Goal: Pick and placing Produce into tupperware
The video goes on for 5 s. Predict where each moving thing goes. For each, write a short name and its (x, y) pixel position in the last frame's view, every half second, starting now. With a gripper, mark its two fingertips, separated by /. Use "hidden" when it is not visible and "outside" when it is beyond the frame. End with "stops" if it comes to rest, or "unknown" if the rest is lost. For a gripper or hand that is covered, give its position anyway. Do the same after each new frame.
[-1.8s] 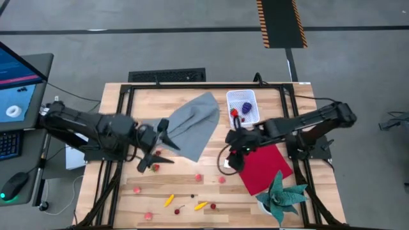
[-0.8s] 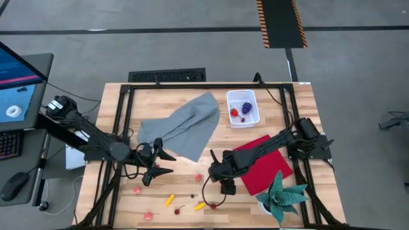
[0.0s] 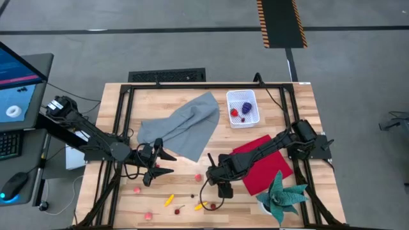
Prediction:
robot's right gripper: (220, 185)/(220, 174) (221, 185)/(221, 175) (222, 184)/(222, 177) (218, 180)/(218, 176) (223, 154)/(223, 150) (227, 121)/(229, 117) (232, 101)/(235, 100) (230, 111)/(237, 108) (225, 113)/(234, 108) (197, 159)/(201, 148) (203, 192)/(202, 179)

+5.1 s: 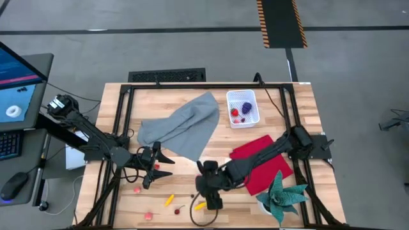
robot's right gripper: (205, 195)/(203, 182) (206, 205)/(204, 192) (212, 207)/(212, 194) (216, 216)/(217, 202) (217, 214)/(218, 203) (218, 209)/(218, 209) (215, 213)/(215, 208) (215, 209)/(216, 199) (215, 216)/(216, 206) (212, 215)/(212, 207) (214, 218)/(214, 210)

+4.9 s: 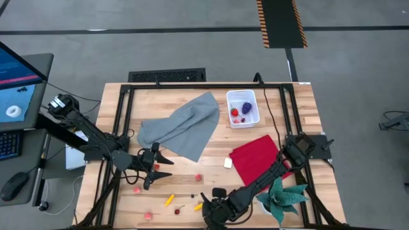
robot's right gripper: (212, 219)/(213, 211) (216, 216)/(216, 210) (219, 210)/(220, 203) (219, 206)/(220, 198) (220, 206)/(221, 200) (220, 199)/(220, 198) (222, 173)/(222, 172) (227, 130)/(227, 130) (237, 100)/(237, 100) (239, 108)/(239, 108) (236, 110)/(240, 107)

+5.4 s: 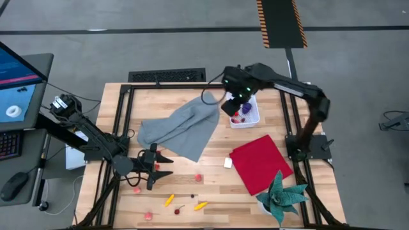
robot's left gripper: (174, 162)/(173, 172) (169, 165)/(165, 176) (166, 141)/(165, 151) (179, 146)/(179, 155) (187, 149)/(187, 158) (183, 158)/(184, 166) (193, 167)/(194, 176) (197, 171)/(197, 180) (198, 173)/(199, 182) (200, 177)/(200, 182) (200, 177)/(200, 181)
robot's right gripper: (231, 110)/(236, 106) (228, 144)/(229, 136) (225, 197)/(224, 189) (239, 225)/(236, 217) outside outside/(243, 224) stops

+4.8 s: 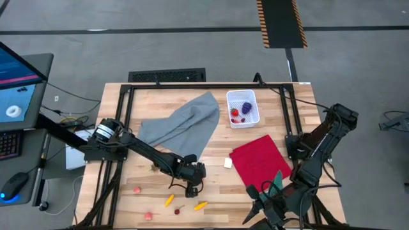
pink toy peach: hidden hidden (209, 178) (197, 160) (198, 126) (206, 95) (222, 98) (238, 102) (236, 105) (249, 118) (248, 118)
robot's left gripper: (200, 178)/(200, 182) (204, 178)/(204, 181) (212, 181)/(212, 185) (196, 163)/(195, 167) (187, 109)/(188, 113) (208, 89)/(208, 91) (228, 92)/(229, 94) (238, 100)/(239, 102) (234, 106)/(236, 107) (239, 102)/(244, 105) (238, 88)/(243, 93)

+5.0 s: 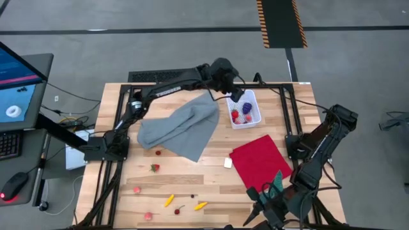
yellow toy banana: (201, 206) (201, 206) (201, 206) (201, 206) (201, 206) (201, 206) (201, 206) (201, 206) (199, 204) (194, 193) (212, 168)
robot's left gripper: (238, 88)/(243, 93) (213, 80)/(217, 86) (185, 93)/(188, 102) (161, 126)/(162, 137) (148, 172)/(149, 184) (146, 190)/(147, 201) (145, 192)/(146, 203) (145, 193)/(145, 204) (145, 193)/(145, 203) (146, 187)/(147, 197) (149, 175)/(151, 184)
robot's right gripper: outside/(244, 227) outside/(244, 224) (232, 212)/(229, 204) (214, 182)/(213, 175) (209, 180)/(207, 174) (205, 199)/(204, 194) (207, 210)/(205, 202) (205, 208)/(204, 201) (204, 209)/(204, 207) (198, 193)/(198, 192) (212, 169)/(212, 168)

